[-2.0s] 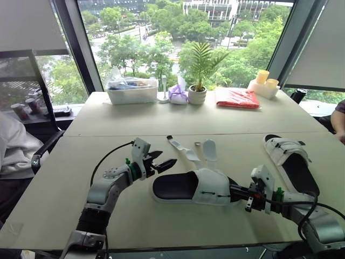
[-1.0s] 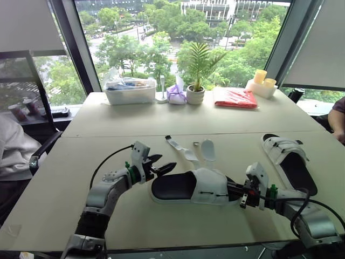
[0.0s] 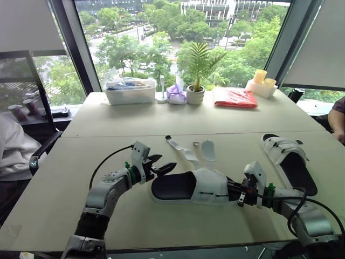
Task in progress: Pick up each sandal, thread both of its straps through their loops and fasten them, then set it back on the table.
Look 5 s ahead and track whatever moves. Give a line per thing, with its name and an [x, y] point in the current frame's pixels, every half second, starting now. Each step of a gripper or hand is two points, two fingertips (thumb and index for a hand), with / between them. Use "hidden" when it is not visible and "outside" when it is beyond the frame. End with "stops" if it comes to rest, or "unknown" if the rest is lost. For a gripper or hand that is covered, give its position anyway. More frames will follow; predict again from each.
left gripper: [162, 155]/[177, 163] [163, 155]/[177, 163] [163, 155]/[177, 163] [162, 155]/[177, 163] [162, 154]/[176, 161] [176, 151]/[186, 154] [189, 148]/[195, 149] [192, 143]/[196, 144] [186, 143]/[189, 143] [191, 144]/[194, 143] [187, 148]/[191, 148]
right gripper: [216, 182]/[215, 187] [216, 182]/[215, 187] [215, 182]/[214, 187] [214, 182]/[213, 187] [213, 181]/[212, 187] [211, 180]/[211, 186] stops

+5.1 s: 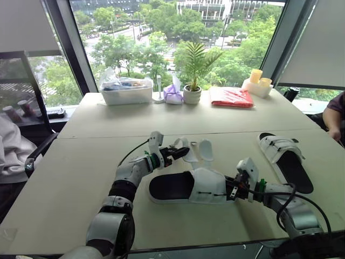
left gripper: [186, 148]/[190, 149] [181, 143]/[185, 141] [178, 143]/[184, 133] [180, 140]/[184, 131] [186, 129]/[188, 128] [191, 147]/[193, 145] [181, 156]/[186, 157] [162, 148]/[173, 153] [166, 156]/[178, 163] [184, 162]/[195, 170] [191, 161]/[201, 167]
right gripper: [209, 179]/[209, 185] [208, 178]/[207, 184] [207, 177]/[206, 183] [205, 176]/[204, 182] [204, 175]/[204, 181] [204, 175]/[204, 181] [204, 175]/[203, 181] stops
human hand: [340, 137]/[337, 141] [338, 137]/[336, 141] [337, 136]/[335, 140] [335, 135]/[332, 139] [333, 133]/[330, 138] [333, 133]/[330, 138] [332, 133]/[329, 138] [331, 134]/[328, 138] [330, 133]/[327, 138] stops

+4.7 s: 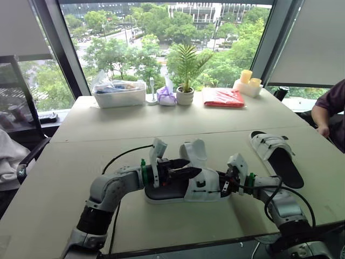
left gripper: [190, 161]/[202, 170] [192, 160]/[200, 165] [194, 159]/[198, 161] [194, 162]/[196, 163] [193, 166]/[195, 166] [192, 168]/[194, 168] [192, 169]/[194, 170] [192, 170]/[194, 171] [191, 172]/[195, 176] [191, 171]/[202, 184] [193, 160]/[208, 169]
human hand: [329, 133]/[326, 137] [328, 132]/[325, 137] [327, 132]/[324, 136] [324, 131]/[322, 135] [322, 129]/[319, 133] [320, 128]/[318, 132] [319, 127]/[316, 131] stops

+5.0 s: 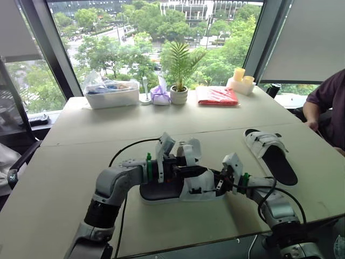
left gripper: [193, 160]/[208, 169] [198, 167]/[201, 168] [198, 168]/[201, 169] [198, 171]/[201, 172] [197, 184]/[199, 185] [192, 204]/[194, 205] [192, 215]/[194, 216] [194, 220]/[197, 222] [199, 213]/[201, 215] [196, 177]/[199, 177] [192, 158]/[194, 158]

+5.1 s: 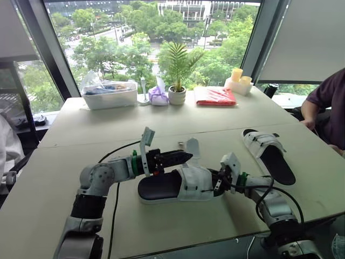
left gripper: [191, 155]/[193, 155] [187, 156]/[190, 156] [184, 156]/[186, 156] [177, 155]/[184, 158] [177, 151]/[186, 157] [191, 144]/[197, 144] [196, 136]/[202, 133] [196, 135]/[198, 133] [197, 147]/[199, 146] [200, 156]/[203, 144] [189, 148]/[186, 131]

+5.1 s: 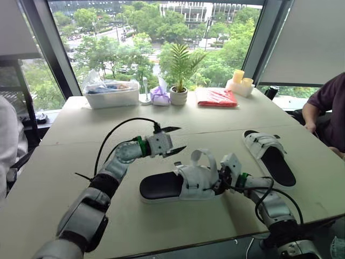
left gripper: [187, 146]/[181, 128] [198, 152]/[197, 142] [209, 157]/[212, 156] [216, 161]/[222, 165] [218, 164]/[222, 166] [220, 167]/[222, 168] [220, 169]/[223, 170] [221, 171]/[223, 172] [217, 173]/[219, 174] [215, 173]/[217, 174] [219, 167]/[222, 168]
right gripper: [197, 172]/[196, 178] [197, 172]/[197, 178] [198, 172]/[197, 178] [200, 173]/[199, 179] [202, 175]/[202, 181] [205, 177]/[205, 183] stops
human hand: [315, 129]/[312, 133] [317, 129]/[314, 133] [318, 130]/[315, 134] [320, 130]/[317, 134] [323, 129]/[319, 133] [325, 128]/[321, 133] [323, 128]/[320, 132] [321, 128]/[318, 132] outside outside outside

